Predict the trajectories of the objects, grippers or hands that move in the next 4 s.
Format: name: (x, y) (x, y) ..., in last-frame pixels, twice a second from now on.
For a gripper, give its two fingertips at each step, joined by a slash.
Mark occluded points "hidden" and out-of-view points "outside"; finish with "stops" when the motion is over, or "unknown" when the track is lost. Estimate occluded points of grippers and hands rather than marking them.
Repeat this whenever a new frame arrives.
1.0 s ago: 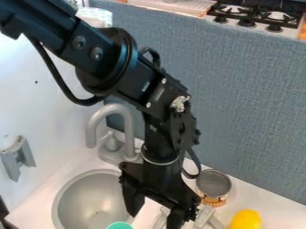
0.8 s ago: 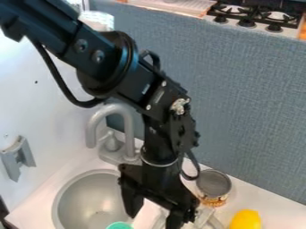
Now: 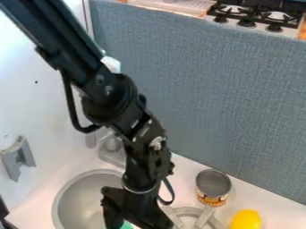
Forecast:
green plastic cup: (120, 227) (120, 227) (120, 227) (125, 227) (147, 220) (169, 213) (175, 216) (181, 218) (185, 220)
black robot gripper: outside outside outside outside outside (175, 221)/(184, 227) (181, 223)/(189, 227) (186, 224)/(195, 227) (190, 225)/(198, 227)

